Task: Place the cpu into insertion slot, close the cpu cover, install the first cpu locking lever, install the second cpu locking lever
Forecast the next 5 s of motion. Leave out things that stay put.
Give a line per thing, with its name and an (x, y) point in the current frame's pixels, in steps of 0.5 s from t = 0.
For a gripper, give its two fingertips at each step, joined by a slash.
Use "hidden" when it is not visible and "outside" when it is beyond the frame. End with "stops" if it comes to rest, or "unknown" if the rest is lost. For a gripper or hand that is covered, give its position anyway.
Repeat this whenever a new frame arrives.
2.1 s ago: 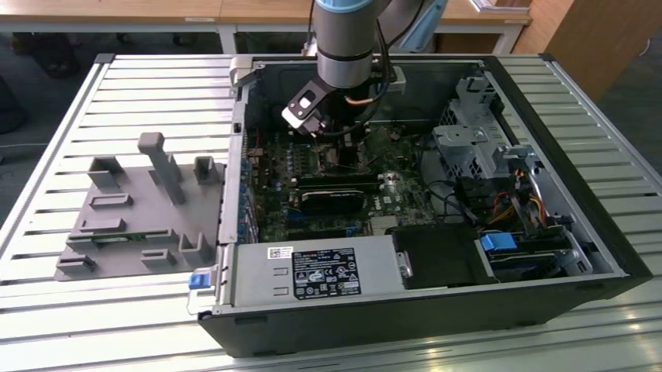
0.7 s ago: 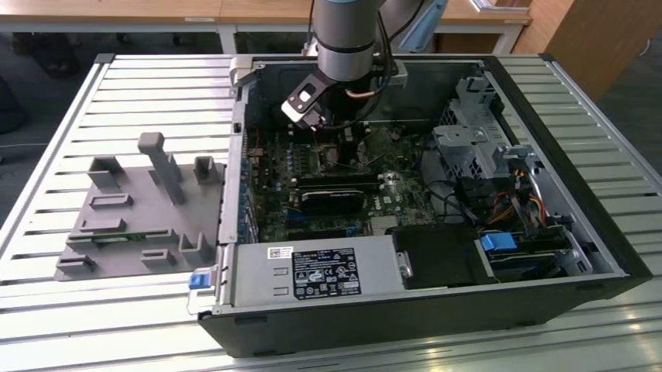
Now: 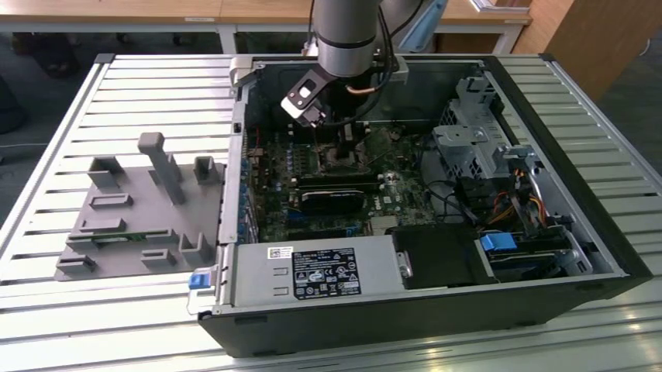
gripper: (348, 179)/(345, 166) (347, 174)/(346, 171) (346, 172)/(346, 172) (346, 171)/(346, 171) (346, 171)/(346, 171) (346, 170)/(346, 170) (346, 169)/(346, 169) (346, 169)/(346, 169) (346, 167)/(346, 167) (347, 161)/(347, 160) (347, 157)/(347, 156)

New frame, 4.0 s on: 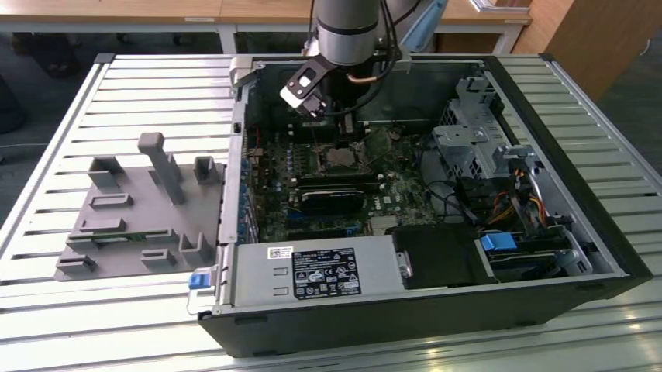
gripper: (346, 167)/(346, 167) (347, 161)/(347, 160) (347, 157)/(347, 156) (348, 160)/(348, 159) (350, 163)/(349, 162) (354, 162)/(354, 162) (363, 161)/(363, 161) (371, 160)/(371, 160) (378, 159)/(378, 159) (381, 158)/(381, 158) (386, 158)/(386, 157)

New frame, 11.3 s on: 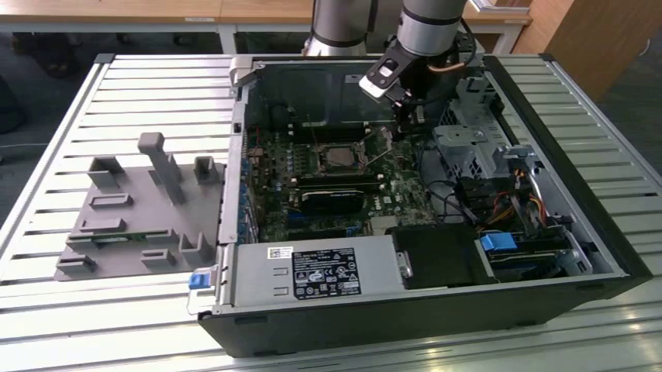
metal cpu socket cover: (375, 146) (374, 144) (373, 143) (371, 143) (369, 142) (366, 141) stops
gripper: (405, 154)/(405, 153) (401, 154)/(401, 154) (396, 155)/(396, 155) (392, 155)/(392, 155) (388, 156)/(388, 155) (383, 156)/(383, 156) stops

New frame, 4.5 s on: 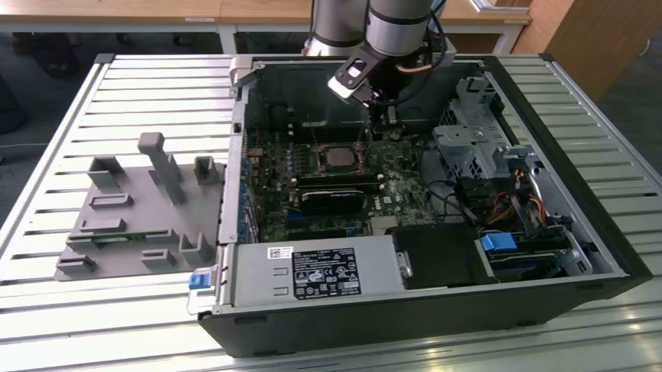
metal cpu socket cover: (363, 141) (363, 141) (363, 141) (362, 141) (362, 141) (361, 141) (361, 141) (348, 150) (340, 155) stops

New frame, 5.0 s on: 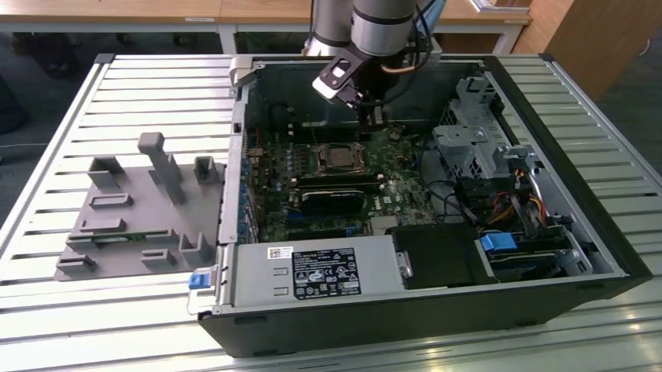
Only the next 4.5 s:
gripper: (368, 158)/(368, 158) (365, 159)/(365, 159) (363, 160)/(363, 160) (361, 161)/(361, 161) (359, 163)/(359, 162) (355, 164)/(355, 164) (353, 165)/(353, 165) (352, 169)/(352, 168) (344, 170)/(344, 170) (341, 171)/(341, 171)

